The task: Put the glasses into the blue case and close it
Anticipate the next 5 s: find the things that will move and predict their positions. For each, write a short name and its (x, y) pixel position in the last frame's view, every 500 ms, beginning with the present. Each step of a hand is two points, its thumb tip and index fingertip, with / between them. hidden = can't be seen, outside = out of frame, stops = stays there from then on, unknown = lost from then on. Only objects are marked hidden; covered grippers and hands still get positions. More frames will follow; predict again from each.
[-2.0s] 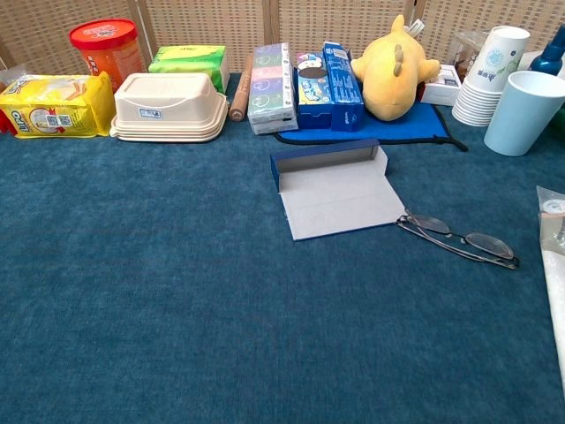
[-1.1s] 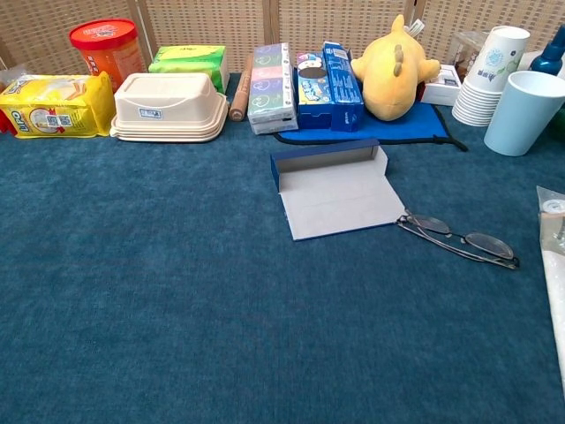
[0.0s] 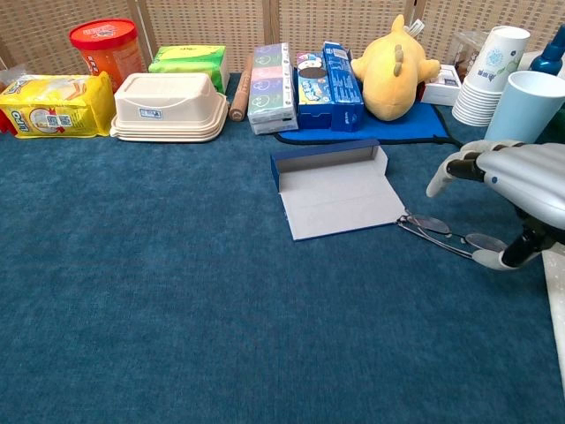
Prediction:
thin-framed eyeglasses: (457, 239) (455, 234) (453, 233) (453, 233) (459, 226) (464, 220) (463, 217) (459, 215) (449, 213) (441, 205) (408, 171)
five-fingered robot hand: (474, 255)/(430, 193) (481, 247)/(444, 197) (474, 259)/(441, 199) (456, 250)/(424, 191) (463, 234)/(438, 189) (470, 226)/(454, 197) (465, 225)/(459, 210) (461, 222)/(460, 213) (458, 217)/(458, 209) (448, 211)/(450, 202) (420, 178)/(421, 167)

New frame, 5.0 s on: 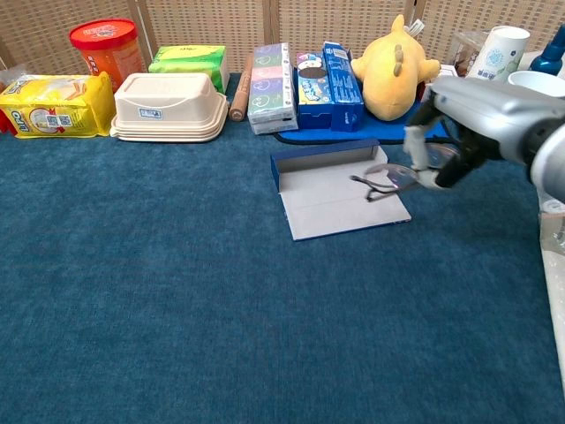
thin-framed eyeglasses: (408, 171) (336, 158) (328, 172) (322, 180) (322, 201) (322, 201) (322, 201) (324, 190) (327, 182) (328, 180) (326, 177)
five-fingered robot hand: (420, 178)/(421, 167) (347, 163)/(348, 153) (337, 172)/(335, 164) (329, 175)/(323, 169) (334, 175)/(305, 116) (333, 211)/(278, 123) (316, 231)/(255, 149) (313, 210)/(258, 129) (316, 193)/(264, 113) (317, 196)/(262, 118) (311, 188)/(258, 116)

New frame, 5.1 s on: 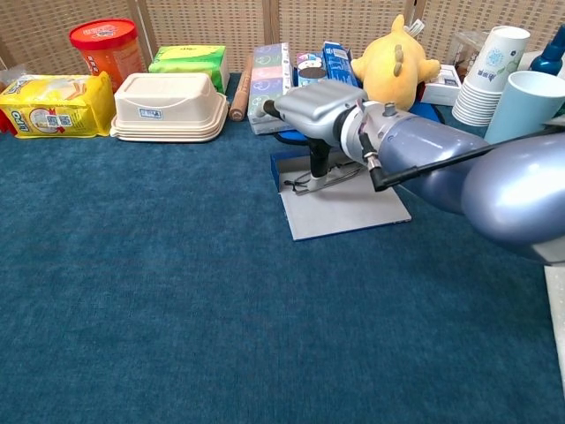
thin-framed eyeglasses: (326, 176) (329, 171) (330, 171) (332, 172) (344, 177) (384, 191) (423, 204) (423, 204) (423, 204) (420, 213) (403, 239)
blue glasses case: (336, 188) (336, 188) (336, 188) (339, 190) (353, 196) (396, 213) (434, 230) (434, 230) (434, 230) (429, 240) (406, 269)
five-fingered robot hand: (310, 185)/(258, 114) (304, 177)/(252, 110) (283, 140)/(261, 121) (282, 138)/(275, 142) (306, 152)/(303, 156) (348, 161)/(346, 169) (387, 163)/(383, 174) (388, 146)/(384, 156) (436, 146)/(433, 156) (450, 171)/(449, 179) (437, 203)/(435, 207)

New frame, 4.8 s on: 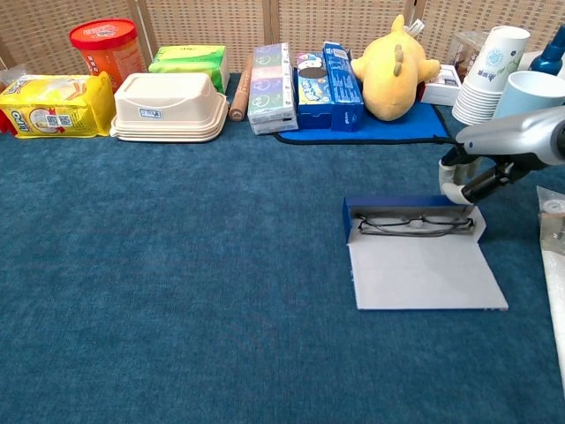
thin-framed eyeglasses: (415, 226) (391, 252) (389, 255) (392, 267) (395, 277) (395, 278) (394, 288) (389, 302) (388, 307) (389, 313) (392, 333)
blue glasses case: (421, 254) (390, 285) (387, 288) (396, 305) (406, 318) (407, 321) (404, 332) (391, 347) (386, 352) (384, 358) (380, 377)
five-fingered robot hand: (445, 188)/(444, 193) (419, 217)/(416, 220) (365, 213)/(362, 217) (344, 227)/(341, 233) (373, 229)/(369, 238) (424, 215)/(421, 229) (444, 237)/(440, 247) (447, 260)/(443, 267) (428, 251)/(423, 263) (395, 269)/(391, 275) (401, 281)/(395, 285)

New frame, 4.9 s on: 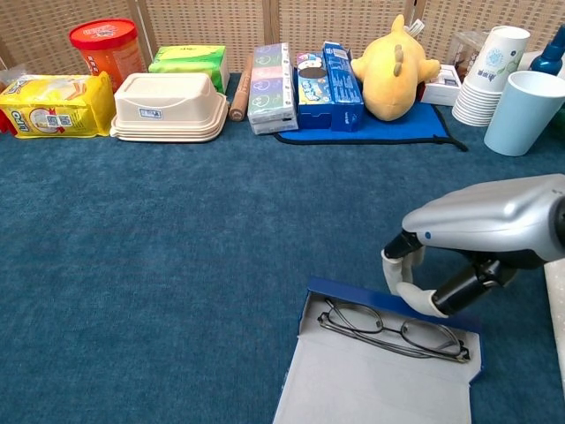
thin-framed eyeglasses: (392, 333) (392, 333) (392, 333) (392, 333) (392, 333) (392, 333) (392, 333) (392, 333) (386, 327) (375, 310) (369, 301)
blue glasses case: (380, 377) (380, 377) (380, 377) (380, 377) (380, 377) (380, 377) (380, 377) (380, 377) (373, 368) (369, 344) (366, 321)
five-fingered robot hand: (400, 288)/(395, 292) (404, 254)/(392, 256) (491, 276)/(421, 174) (518, 231)/(537, 148) (556, 372)/(512, 257) (521, 422)/(437, 331) (481, 422)/(397, 344) (455, 422)/(361, 354) (433, 422)/(343, 338) (437, 421)/(348, 292) (432, 394)/(358, 292)

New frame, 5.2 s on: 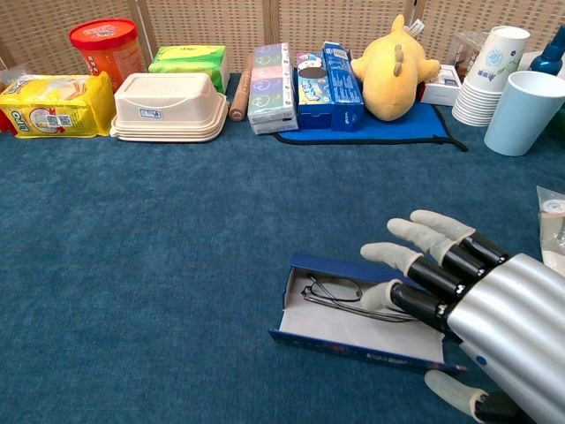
thin-framed eyeglasses: (368, 300) (368, 300) (358, 296) (344, 287) hidden hidden hidden hidden hidden hidden hidden
blue glasses case: (365, 313) (365, 313) (358, 307) (343, 288) (336, 281) (334, 276) (334, 276) (334, 276) (334, 276) (341, 264) (357, 218)
five-fingered robot hand: (427, 376)/(364, 304) (419, 374)/(394, 350) (408, 363)/(395, 346) (393, 320)/(374, 300) (375, 282)/(337, 251) (365, 259)/(316, 215) (361, 257)/(276, 172) (376, 304)/(286, 224) (353, 307)/(271, 234) (350, 284)/(295, 237) (362, 238)/(315, 190)

